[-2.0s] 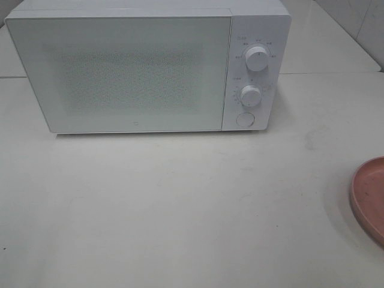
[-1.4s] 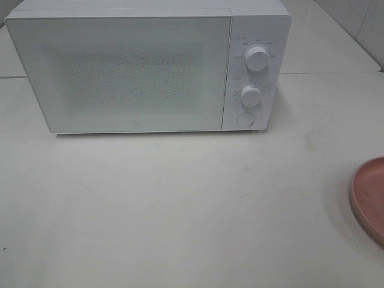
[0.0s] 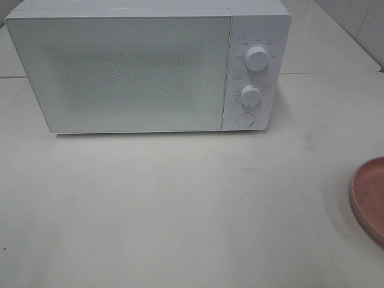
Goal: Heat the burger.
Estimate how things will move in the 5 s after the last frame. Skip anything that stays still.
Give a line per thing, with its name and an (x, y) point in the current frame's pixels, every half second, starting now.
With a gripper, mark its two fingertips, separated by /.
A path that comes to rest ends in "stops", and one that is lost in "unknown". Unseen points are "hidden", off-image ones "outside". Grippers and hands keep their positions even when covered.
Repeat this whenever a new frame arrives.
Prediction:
black robot gripper: outside outside (367, 96)/(371, 91) (348, 100)/(352, 95) (317, 107)/(322, 100) (287, 125)/(292, 118) (269, 136)/(274, 130) (272, 133)/(277, 128) (284, 140)/(286, 134) (284, 144)/(285, 137) (274, 147)/(275, 141)

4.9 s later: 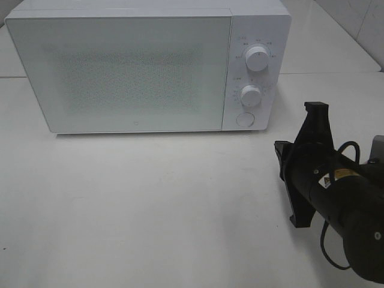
white microwave door: (126, 74) (126, 74) (126, 74) (126, 74) (126, 74) (126, 76) (126, 80) (107, 103) (73, 136) (59, 147) (58, 147)
black robot gripper: (277, 149)/(278, 143) (262, 140)/(263, 133) (249, 134)/(250, 128) (241, 125)/(242, 119) (241, 122)/(242, 116) (242, 122)/(242, 116) (242, 121)/(242, 116) (242, 120)/(242, 115) (242, 120)/(242, 115) (241, 128)/(242, 122) (240, 139)/(242, 134)

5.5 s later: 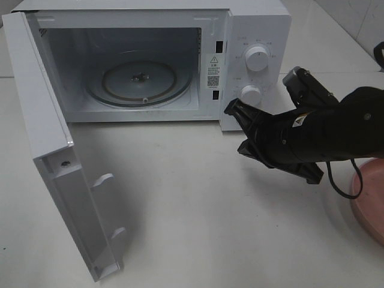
black robot gripper: (239, 151)/(242, 145) (244, 183)/(247, 179) (263, 179)/(268, 174) (283, 177)/(308, 165) (325, 189)/(355, 175) (347, 199)/(377, 187) (340, 215)/(371, 202) (333, 223)/(366, 209) (335, 223)/(365, 210) (347, 225)/(364, 214) (358, 227)/(367, 219)

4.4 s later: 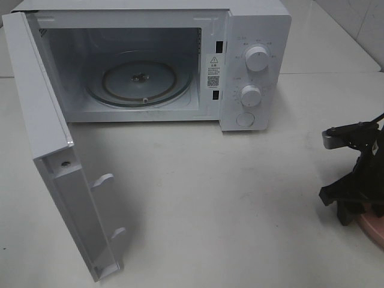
pink plate: (378, 200) (380, 202) (383, 203) hidden hidden hidden hidden hidden (305, 146) (284, 142) (256, 144)
burger: hidden hidden hidden hidden hidden hidden hidden hidden (317, 124) (289, 119) (253, 117)
black robot gripper: (344, 224)/(364, 213) (355, 226)/(364, 217) (368, 232)/(376, 224) (376, 221)/(382, 213) (375, 215)/(382, 207) (375, 209)/(381, 202) (361, 201)/(366, 193) (338, 192)/(342, 183) (315, 183)/(317, 172) (294, 178)/(296, 167) (275, 181)/(276, 170)

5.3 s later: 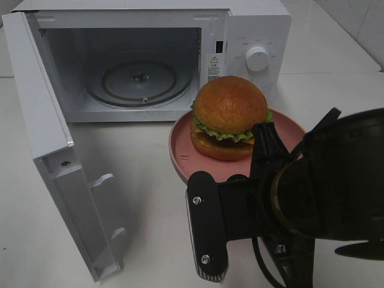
pink plate: (238, 148) (223, 158) (227, 142) (215, 136) (206, 128) (201, 137) (198, 135) (182, 123) (171, 113) (149, 109) (137, 101)
burger: (230, 118) (208, 126) (215, 111) (200, 105) (194, 97) (188, 108) (184, 105) (170, 92) (162, 82) (141, 80) (131, 73)
black robot gripper: (264, 185)/(265, 174) (252, 192)/(253, 181) (254, 172)/(255, 161) (249, 161)/(250, 150) (244, 150)/(245, 140) (242, 158)/(244, 147) (240, 156)/(241, 145) (226, 144)/(227, 134) (210, 133)/(211, 122) (180, 125)/(181, 116) (164, 114)/(165, 105)

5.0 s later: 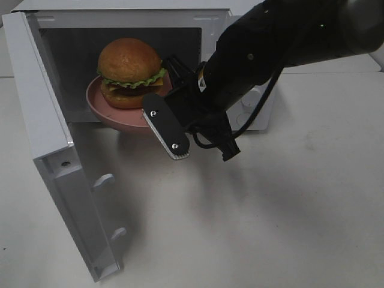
pink plate: (137, 101) (131, 89) (127, 79) (129, 72) (133, 75) (136, 78) stops
burger: (131, 73) (123, 65) (120, 56) (121, 50) (124, 53) (128, 56) stops
black robot gripper: (164, 114)/(165, 105) (149, 103)/(151, 95) (141, 93)/(142, 85) (137, 86)/(138, 78) (142, 93)/(142, 78) (146, 99)/(145, 79) (156, 111)/(154, 80) (175, 129)/(169, 79) (197, 138)/(196, 82) (236, 142)/(244, 89) (280, 146)/(298, 97)

